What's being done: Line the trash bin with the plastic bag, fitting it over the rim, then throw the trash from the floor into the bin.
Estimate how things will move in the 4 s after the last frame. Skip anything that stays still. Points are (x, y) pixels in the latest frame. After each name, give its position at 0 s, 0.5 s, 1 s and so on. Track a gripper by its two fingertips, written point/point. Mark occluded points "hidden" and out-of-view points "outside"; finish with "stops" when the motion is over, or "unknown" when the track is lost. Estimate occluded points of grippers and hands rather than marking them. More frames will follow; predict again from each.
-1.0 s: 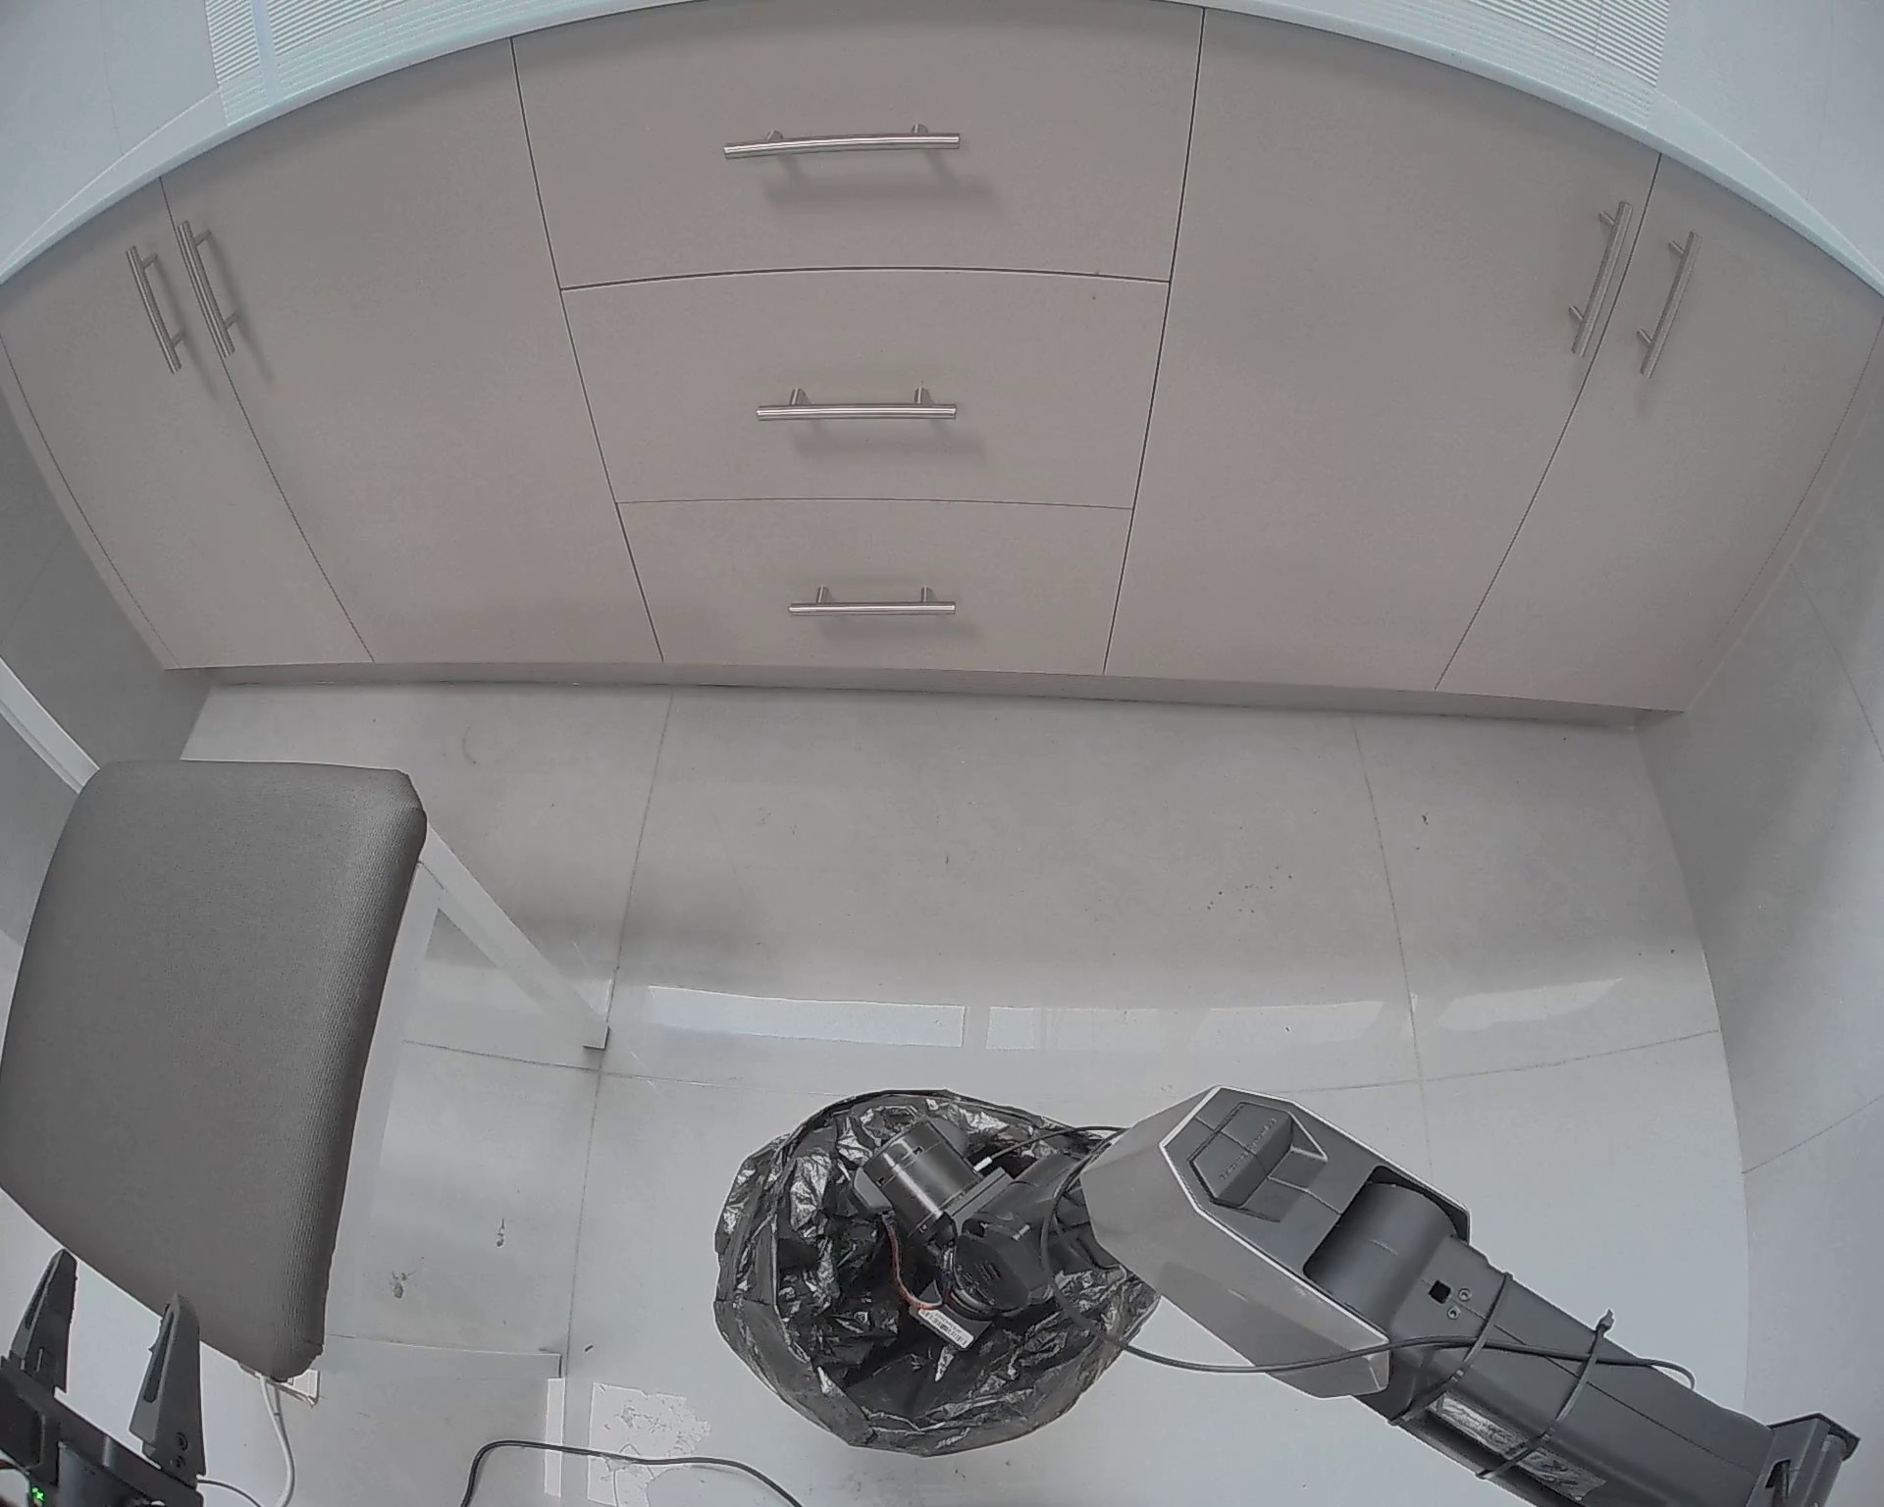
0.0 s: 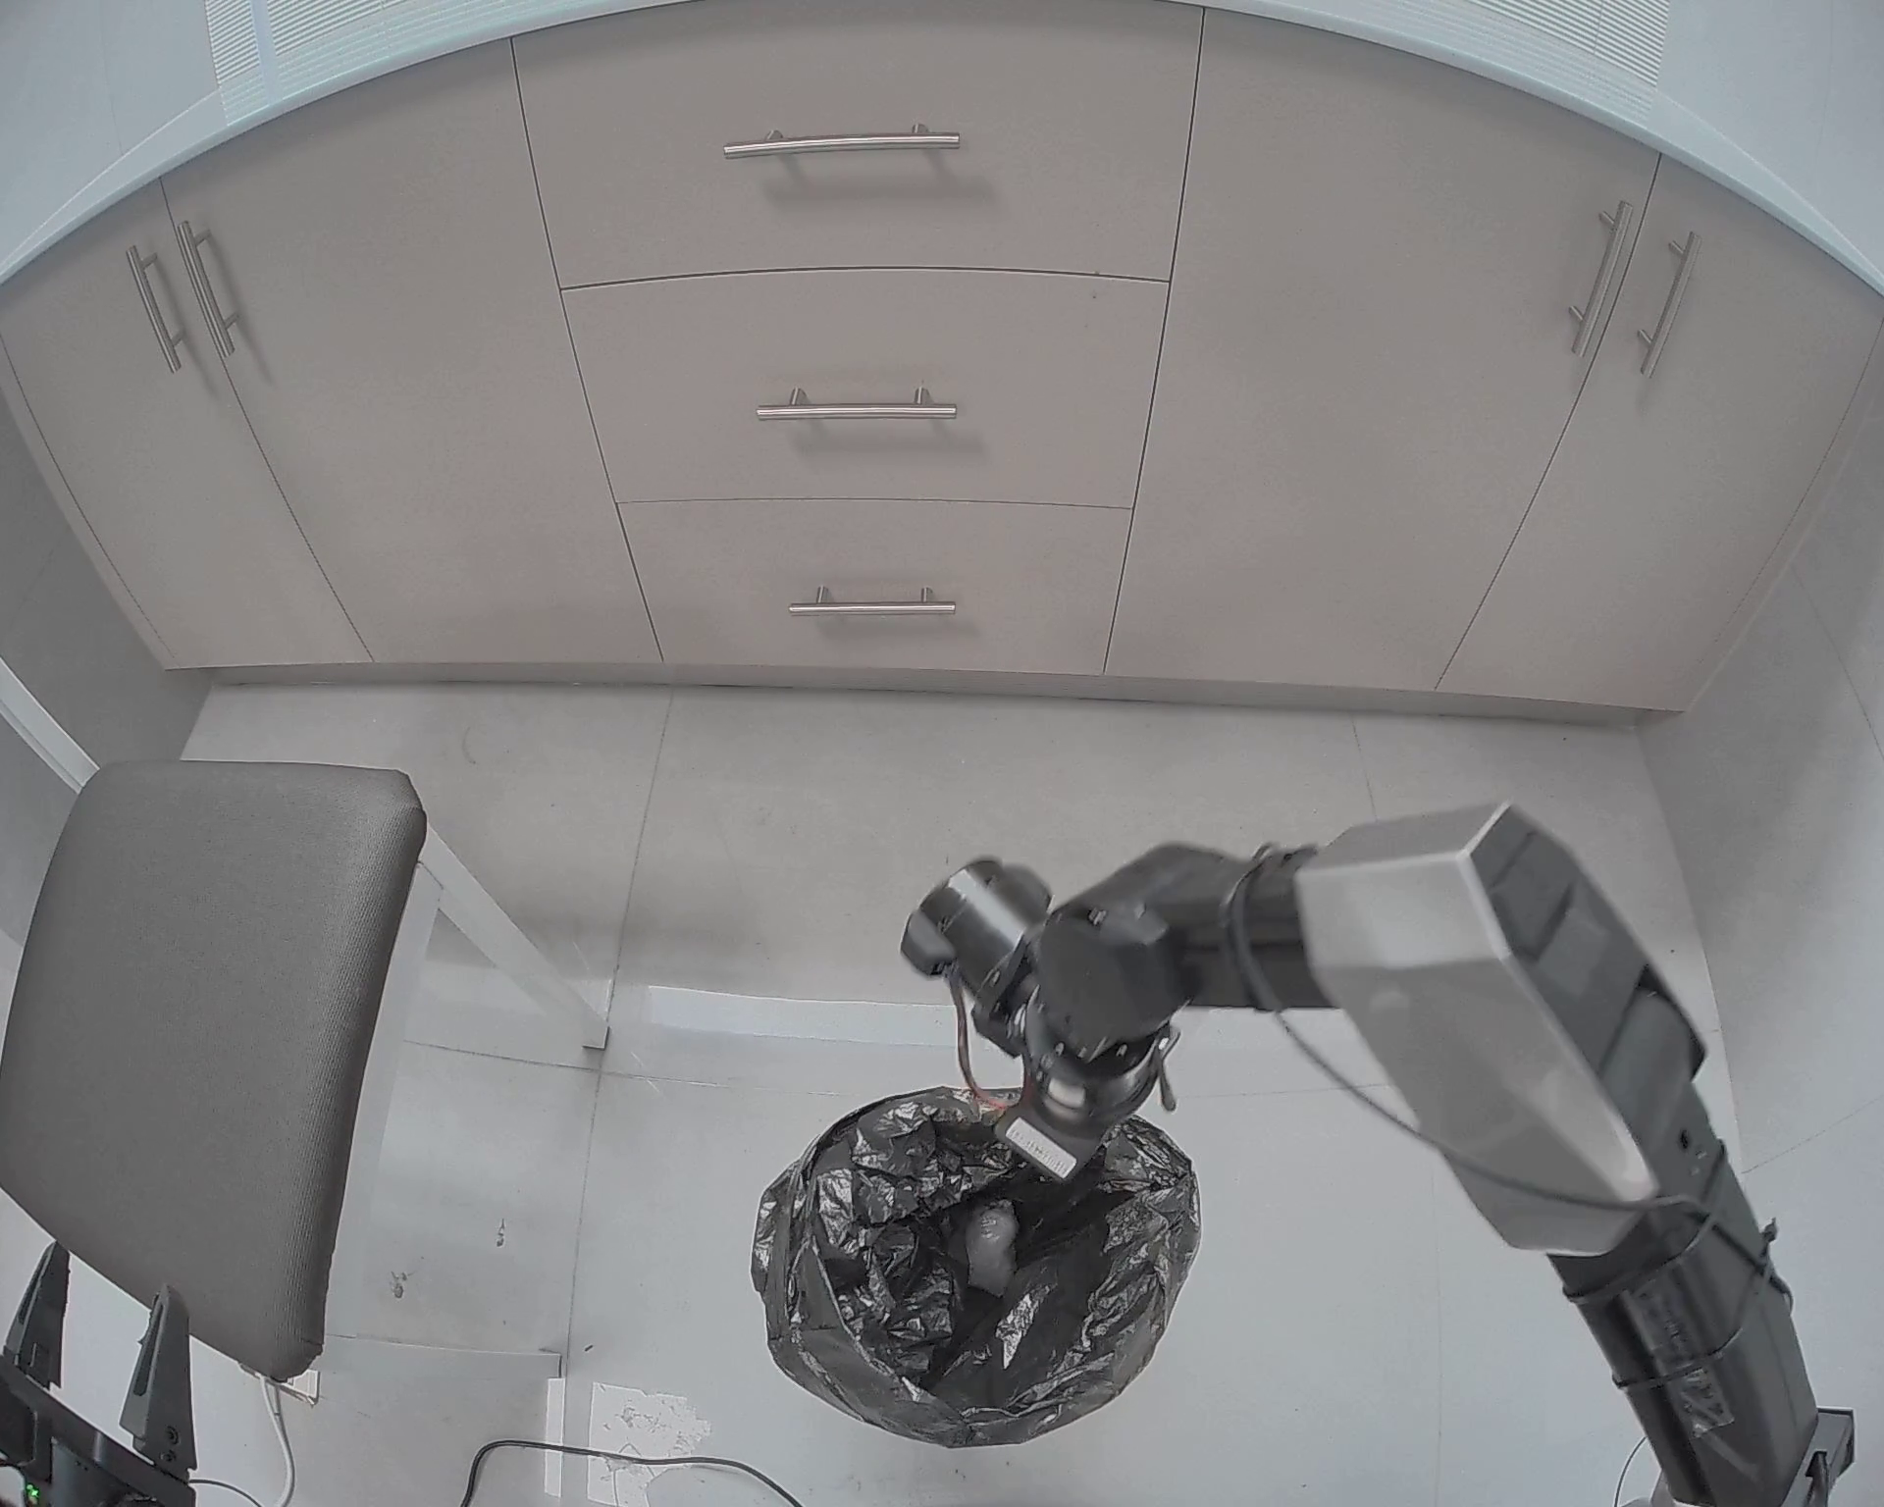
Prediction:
robot's left gripper: (62, 1253)/(168, 1293) (57, 1251)/(159, 1286) (84, 1263)/(222, 1339) stops
robot's right gripper: (1091, 1109)/(1095, 1104) (1432, 782)/(1437, 776) (1869, 732)/(1872, 725) outside outside outside outside outside (1860, 1205)/(1864, 1203)

